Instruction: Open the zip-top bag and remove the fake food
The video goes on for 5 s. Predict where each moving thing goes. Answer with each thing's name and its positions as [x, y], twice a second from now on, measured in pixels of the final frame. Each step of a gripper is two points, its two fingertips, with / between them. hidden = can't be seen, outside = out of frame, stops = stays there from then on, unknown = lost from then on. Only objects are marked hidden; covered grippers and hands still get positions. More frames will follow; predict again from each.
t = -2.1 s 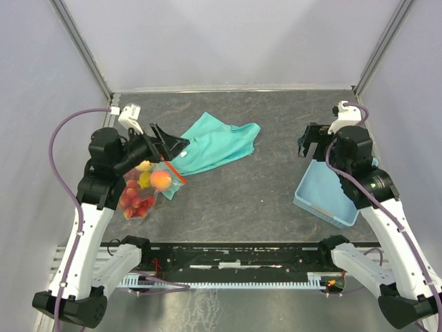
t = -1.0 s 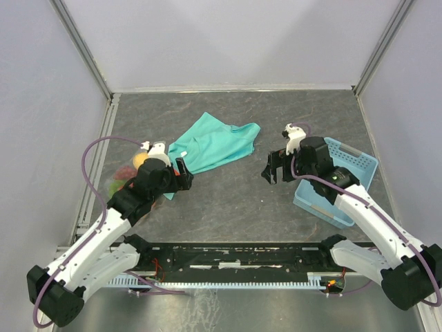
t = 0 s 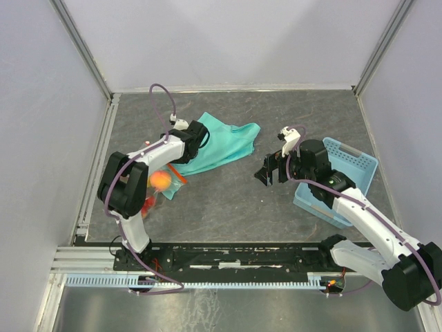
clear zip-top bag of fake food: [145, 183] [145, 183] [153, 180] [164, 176] [172, 174] [174, 174] [180, 176] [199, 178] [218, 177] [222, 177] [224, 177]
teal cloth: [211, 147] [211, 147] [211, 147] [215, 146] [219, 144] [220, 144] [221, 143] [222, 142] [219, 144] stops
orange fake peach: [160, 181] [159, 182] [162, 179] [171, 176] [178, 178] [179, 177] [188, 175] [213, 172] [235, 171] [240, 172] [241, 173]
yellow fake starfruit: [144, 180] [143, 182] hidden hidden [168, 176] [170, 175] [177, 174] [198, 176] [221, 178] [225, 179] [226, 179]
robot's left gripper: [158, 159]/[168, 160] [159, 164]/[159, 164] [155, 153]/[155, 153] [176, 152]/[176, 152] [181, 151]/[181, 151] [180, 150]/[180, 150] [180, 150]/[180, 150] [172, 152]/[189, 150] [178, 156]/[197, 163] [187, 156]/[196, 158] [195, 157]/[200, 157]
robot's right gripper: [255, 174]/[272, 164] [256, 175]/[273, 166] [248, 176]/[262, 165] [210, 197]/[219, 176] [178, 187]/[194, 166] [186, 176]/[196, 168] [193, 172]/[193, 172] [232, 158]/[232, 158] [248, 160]/[248, 160] [252, 163]/[252, 163] [251, 164]/[251, 164]

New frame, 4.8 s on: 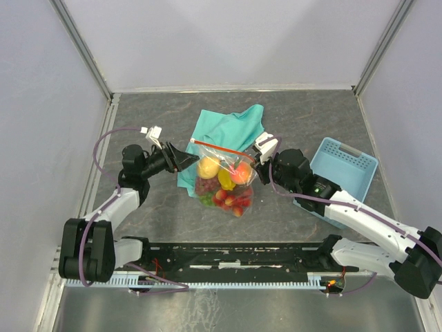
clear zip-top bag of fake food: [224, 177] [224, 178] [220, 176] [214, 174] [214, 173] [214, 173] [223, 165] [224, 168] [223, 171] stops
orange fake peach: [241, 173] [241, 174] [239, 170] [234, 161] [230, 160] [230, 159] [241, 160] [242, 164] stops
yellow fake starfruit: [226, 179] [226, 180] [224, 177] [220, 171] [218, 171] [218, 171] [225, 165] [225, 170] stops
robot's left gripper: [192, 157]/[198, 157] [200, 155]/[200, 155] [196, 153]/[196, 153] [193, 160]/[193, 160] [191, 166]/[191, 166] [191, 166]/[191, 166] [182, 155]/[194, 165] [196, 155]/[203, 165] [202, 160]/[202, 160] stops
robot's right gripper: [251, 163]/[251, 163] [250, 164]/[250, 164] [250, 152]/[251, 151] [205, 157]/[213, 136] [193, 158]/[191, 136] [197, 156]/[197, 155] [212, 145]/[212, 145] [213, 149]/[213, 149] [212, 152]/[212, 147] [196, 154]/[195, 140] [195, 155]/[195, 146]

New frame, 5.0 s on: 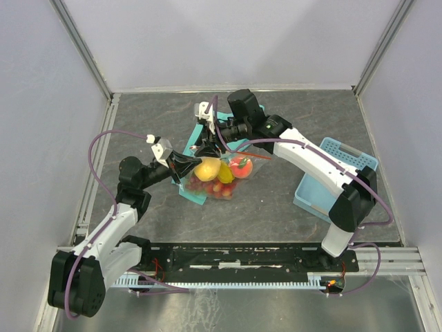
robot's right gripper: [195, 155]/[195, 145] [194, 150]/[194, 145] [195, 146]/[195, 145] [195, 149]/[195, 144] [194, 148]/[194, 147] [202, 148]/[202, 147] [220, 151]/[220, 150] [236, 157]/[237, 156] [251, 162]/[252, 162] [261, 164]/[261, 163] [257, 173]/[264, 163]

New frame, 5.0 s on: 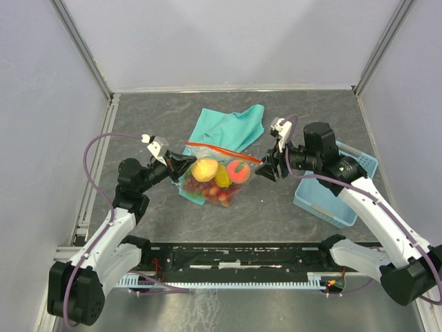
clear zip-top bag of fake food: [219, 174] [220, 174] [220, 174] [220, 174] [220, 174] [220, 176] [220, 176] [220, 175] [220, 175] [221, 173] [230, 162]
orange fake peach: [238, 172] [239, 172] [239, 172] [239, 172] [239, 172] [239, 172] [239, 174] [239, 172] [239, 172] [239, 173] [244, 161]
yellow fake starfruit: [222, 176] [222, 176] [222, 176] [222, 176] [222, 176] [222, 176] [222, 176] [222, 176] [222, 176] [223, 177] [234, 172]
robot's left gripper: [196, 157]/[196, 157] [197, 158]/[197, 158] [197, 158]/[197, 158] [197, 158]/[197, 158] [197, 158]/[197, 158] [197, 158]/[197, 158] [197, 158]/[197, 158] [197, 158]/[197, 158] [198, 159]/[198, 159] [190, 152]/[200, 160] [175, 154]/[184, 155]
robot's right gripper: [255, 170]/[262, 160] [235, 154]/[239, 148] [236, 153]/[240, 149] [235, 151]/[239, 147] [235, 148]/[239, 144] [230, 158]/[234, 153] [226, 161]/[231, 153] [232, 156]/[236, 149] [232, 157]/[235, 152] [229, 150]/[229, 150] [227, 131]/[227, 131]

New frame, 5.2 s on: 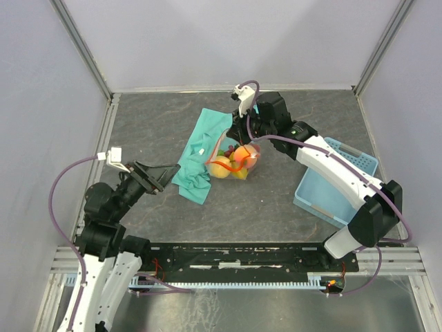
clear zip-top bag of fake food: [233, 157] [227, 168] [231, 175] [234, 179] [239, 180] [248, 180] [250, 179] stops
orange fake peach: [246, 156] [239, 171] [244, 178] [247, 181] [256, 183] [269, 182] [272, 178] [276, 174] [276, 170] [274, 167] [273, 164]
yellow fake starfruit: [238, 170] [229, 181] [233, 184] [234, 185] [243, 187] [256, 187] [260, 185] [262, 185] hidden hidden hidden
robot's left gripper: [173, 165]/[179, 164] [178, 152]/[189, 156] [219, 160]/[227, 175] [228, 168]/[228, 168] [238, 168]/[238, 168] [259, 177]/[259, 177] [266, 175]/[266, 175] [270, 178]/[270, 178] [270, 178]/[270, 178] stops
robot's right gripper: [227, 133]/[227, 133] [225, 151]/[225, 151] [231, 163]/[231, 163] [235, 168]/[235, 168] [260, 182]/[274, 167] [270, 190]/[274, 186] [268, 185]/[277, 181] [269, 181]/[287, 177] [268, 173]/[289, 170] [268, 169]/[285, 168] [268, 167]/[284, 166]

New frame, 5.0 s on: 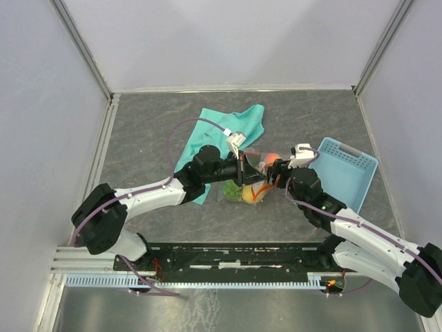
orange fake peach: [273, 163] [271, 168] [269, 174] [272, 179] [298, 176] [318, 173] [349, 190] [348, 190] [343, 188] [338, 186] [343, 187]
robot's left gripper: [267, 178]/[267, 178] [260, 167]/[260, 167] [262, 166]/[262, 166] [260, 163]/[260, 163] [257, 163]/[257, 163] [253, 166]/[253, 166] [255, 170]/[255, 170] [253, 176]/[253, 176] [251, 180]/[251, 180] stops
robot's right gripper: [268, 166]/[284, 165] [266, 173]/[281, 171] [260, 181]/[275, 178] [268, 182]/[283, 180] [302, 176]/[320, 178] [310, 177]/[333, 185] [276, 177]/[287, 175] [252, 181]/[262, 179] [250, 183]/[255, 182] [252, 187]/[255, 186] [254, 189]/[258, 188]

